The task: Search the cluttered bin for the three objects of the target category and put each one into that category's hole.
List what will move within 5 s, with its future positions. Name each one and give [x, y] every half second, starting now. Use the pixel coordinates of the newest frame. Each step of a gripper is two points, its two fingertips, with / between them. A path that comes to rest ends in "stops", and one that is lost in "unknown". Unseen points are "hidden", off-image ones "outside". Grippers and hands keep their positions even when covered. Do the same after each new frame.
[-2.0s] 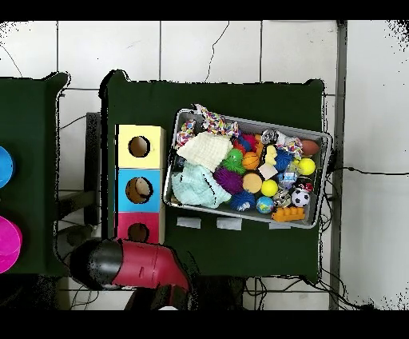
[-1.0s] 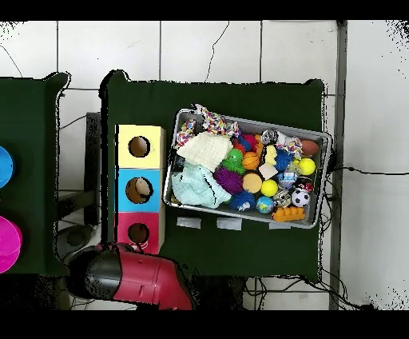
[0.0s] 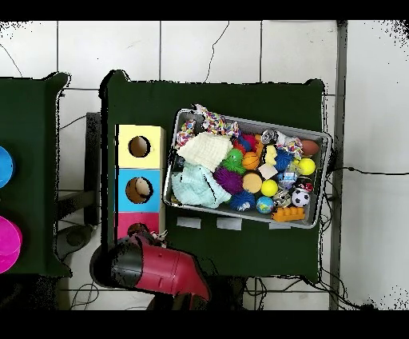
robot gripper: [144, 242]/[157, 246] [135, 245]/[148, 247] [133, 245]/[146, 248] [131, 244]/[144, 246] [130, 242]/[143, 245] [130, 238]/[143, 241] [132, 233]/[145, 236] [132, 232]/[145, 234] [131, 231]/[146, 234] stops

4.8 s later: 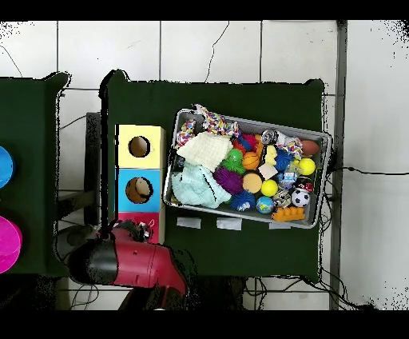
robot gripper: [128, 231]/[146, 234] [132, 229]/[147, 233] [132, 227]/[147, 231] [125, 228]/[139, 231] [125, 228]/[140, 232] [125, 229]/[139, 232] [125, 230]/[141, 233] [124, 226]/[147, 228] [128, 216]/[154, 218] [158, 201]/[184, 204] [188, 190]/[215, 193]

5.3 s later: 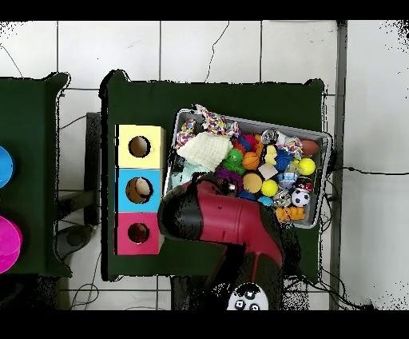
robot gripper: [207, 186]/[233, 189] [227, 178]/[253, 182] [236, 175]/[263, 177] [241, 173]/[267, 175] [246, 172]/[272, 174] [251, 170]/[276, 172] [255, 166]/[281, 168] [258, 163]/[283, 165] [258, 161]/[283, 163] [256, 160]/[281, 162] [254, 162]/[278, 164]

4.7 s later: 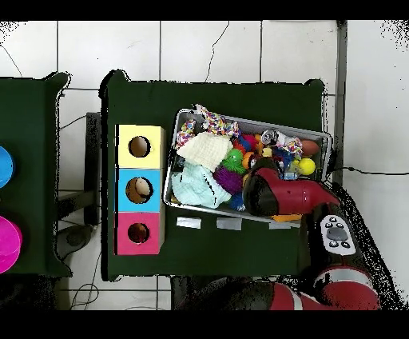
yellow plush toy: [268, 156] [265, 158] [266, 159] [266, 159] [268, 159] [267, 159] [260, 155] [247, 150] [242, 156] [241, 183] [230, 195]
small orange basketball: [251, 161] [249, 163] [249, 165] [248, 166] [249, 166] [250, 163] [245, 160] [235, 157] [233, 161] [248, 159] [251, 161]
robot gripper: [255, 161]/[279, 162] [253, 162]/[277, 164] [253, 164]/[277, 165] [255, 164]/[276, 166] [260, 164]/[275, 166] [261, 163]/[273, 165] [254, 160]/[265, 162] [241, 156]/[252, 158] [236, 162]/[248, 163] [236, 188]/[247, 189] [225, 199]/[235, 202]

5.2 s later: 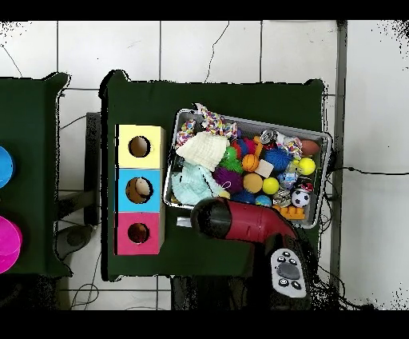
yellow plush toy: [224, 197] [211, 200] [199, 206] hidden hidden hidden hidden hidden hidden hidden hidden
robot gripper: [219, 201]/[229, 205] [206, 202]/[217, 207] [192, 210]/[201, 217] [178, 224]/[186, 232] [162, 242]/[168, 252] [146, 253]/[152, 263] [135, 255]/[141, 265] [127, 255]/[133, 265] [126, 252]/[132, 262] [129, 247]/[134, 257] [132, 241]/[137, 251]

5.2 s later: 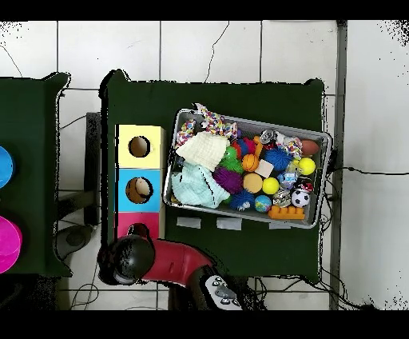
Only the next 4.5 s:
robot gripper: [133, 238]/[138, 248] [135, 231]/[140, 241] [135, 230]/[141, 240] [135, 229]/[141, 239] [136, 229]/[141, 239] [136, 228]/[142, 240] [135, 226]/[144, 242] [135, 223]/[146, 242] [138, 221]/[148, 240] [141, 223]/[151, 242]

